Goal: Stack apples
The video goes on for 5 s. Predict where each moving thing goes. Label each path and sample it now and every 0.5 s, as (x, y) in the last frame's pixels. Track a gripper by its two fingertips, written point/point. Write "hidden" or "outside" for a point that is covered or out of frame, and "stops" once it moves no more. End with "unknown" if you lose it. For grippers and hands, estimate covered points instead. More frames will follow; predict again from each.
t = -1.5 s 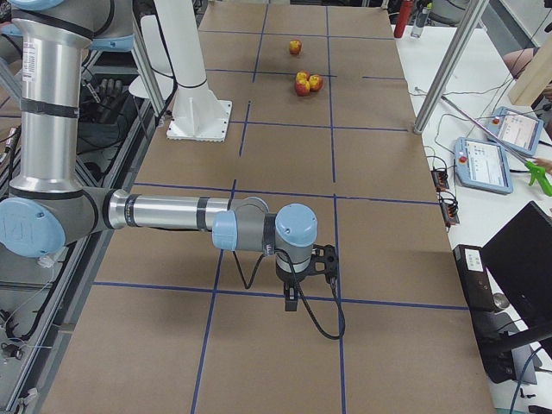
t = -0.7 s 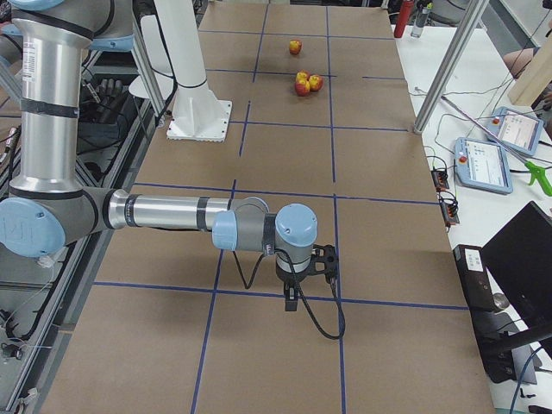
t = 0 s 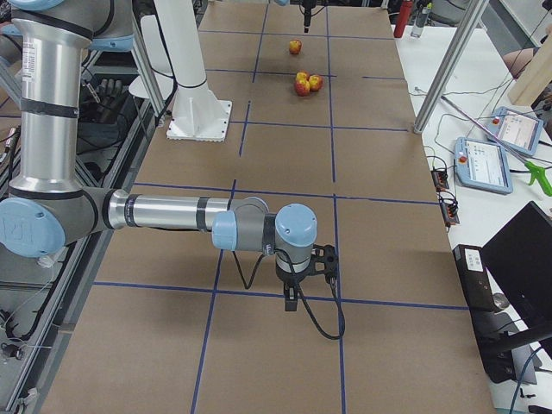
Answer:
red-yellow apple: (295, 47) (295, 47) (295, 47) (295, 47) (296, 46) (304, 48) (308, 55) (305, 69) stops
robot's left gripper: (307, 30)/(307, 37) (301, 40)/(301, 47) (297, 45)/(297, 52) (295, 48)/(294, 56) (295, 51)/(294, 57) (306, 54)/(308, 60) (306, 64)/(308, 70) (302, 75)/(304, 82) stops

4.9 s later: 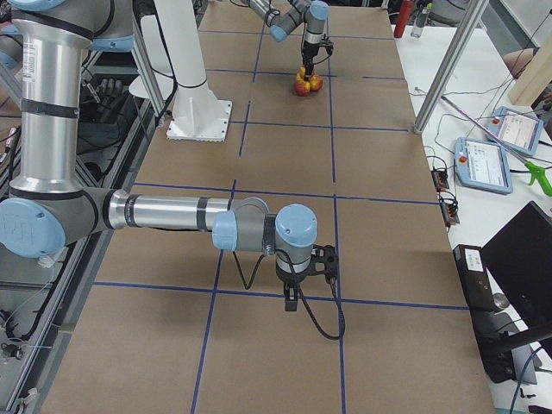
robot's left gripper: (305, 77)/(306, 84) (305, 77)/(306, 84) (305, 75)/(307, 84) (305, 68)/(307, 76) (307, 52)/(309, 59) (311, 38)/(313, 45) (315, 19)/(313, 27) (317, 2)/(314, 9) outside outside outside

